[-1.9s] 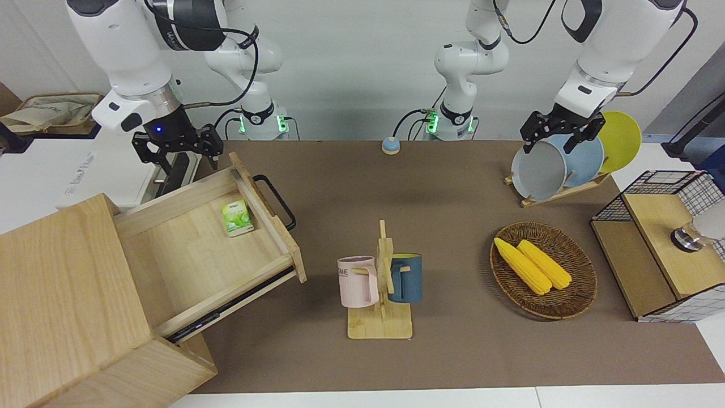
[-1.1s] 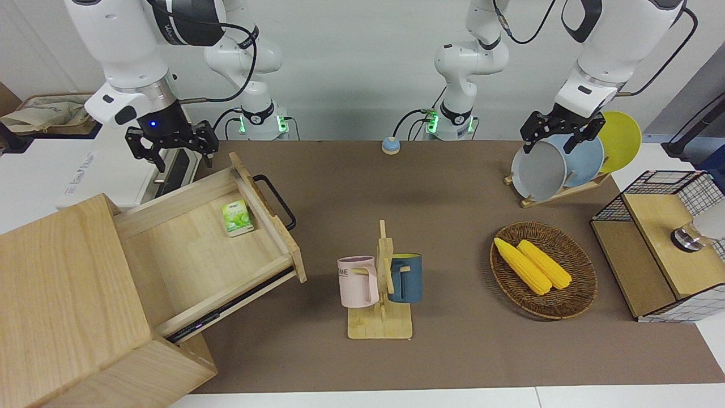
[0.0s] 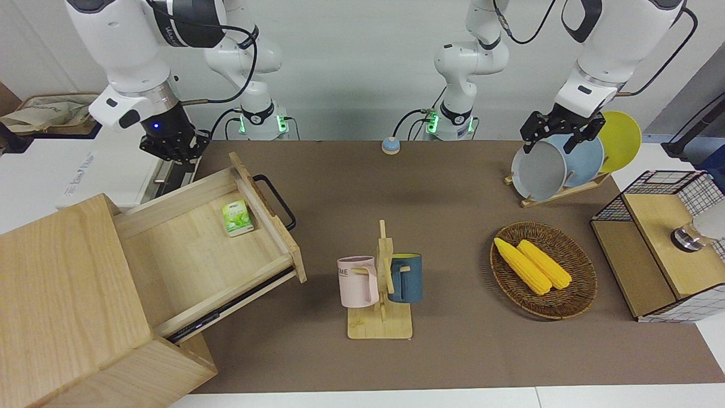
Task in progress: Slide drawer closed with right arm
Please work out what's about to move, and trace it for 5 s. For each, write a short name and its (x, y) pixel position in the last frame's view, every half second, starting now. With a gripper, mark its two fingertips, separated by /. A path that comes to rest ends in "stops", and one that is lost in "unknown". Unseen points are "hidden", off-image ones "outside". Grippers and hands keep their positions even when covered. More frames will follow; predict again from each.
wooden drawer with black handle: (204, 248) (204, 248) (204, 248) (204, 248) (204, 248) (204, 248) (204, 248) (204, 248) (204, 248) (199, 251) (190, 255)
small green box: (237, 218) (237, 218) (237, 218) (237, 218) (237, 218) (237, 218) (237, 218) (237, 218) (237, 218) (231, 220) (221, 225)
robot's right gripper: (191, 169)/(192, 169) (193, 166)/(193, 166) (207, 149)/(207, 149) (249, 137)/(250, 137) (287, 137)/(287, 137) (303, 160)/(303, 160) (309, 177)/(309, 177) (299, 196)/(299, 196) (302, 208)/(303, 208) (299, 217)/(299, 217) (292, 226)/(293, 227)

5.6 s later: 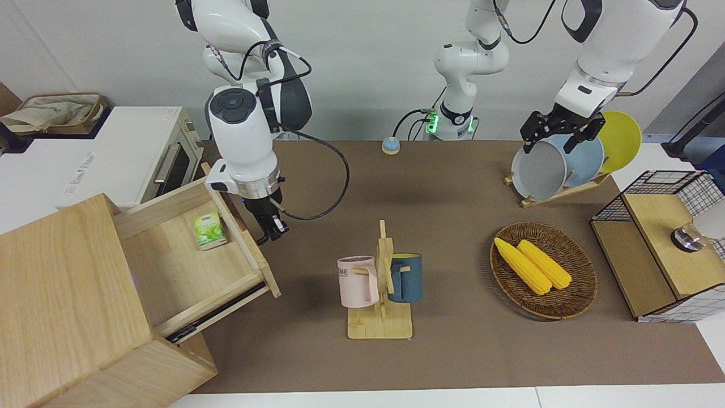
wooden drawer with black handle: (180, 261) (156, 273) (136, 283) (121, 291) (107, 298) (95, 304) (89, 308) stops
small green box: (210, 230) (184, 243) (164, 253) (149, 260) hidden hidden hidden hidden hidden hidden hidden
robot's right gripper: (276, 236)/(276, 236) (249, 243)/(249, 243) (230, 245)/(230, 245) (212, 246)/(212, 246) (195, 246)/(196, 246) (185, 247)/(185, 247) (179, 247)/(179, 248) (178, 247)/(178, 247) (193, 246)/(194, 246) (234, 227)/(234, 227) (234, 197)/(234, 197)

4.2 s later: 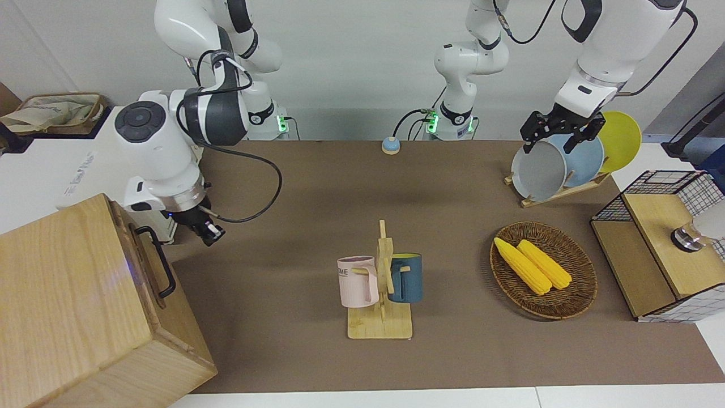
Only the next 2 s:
robot's right gripper: (212, 241)/(212, 241) (240, 214)/(241, 214) (225, 188)/(226, 188) (213, 169)/(213, 169) (204, 166)/(221, 167)

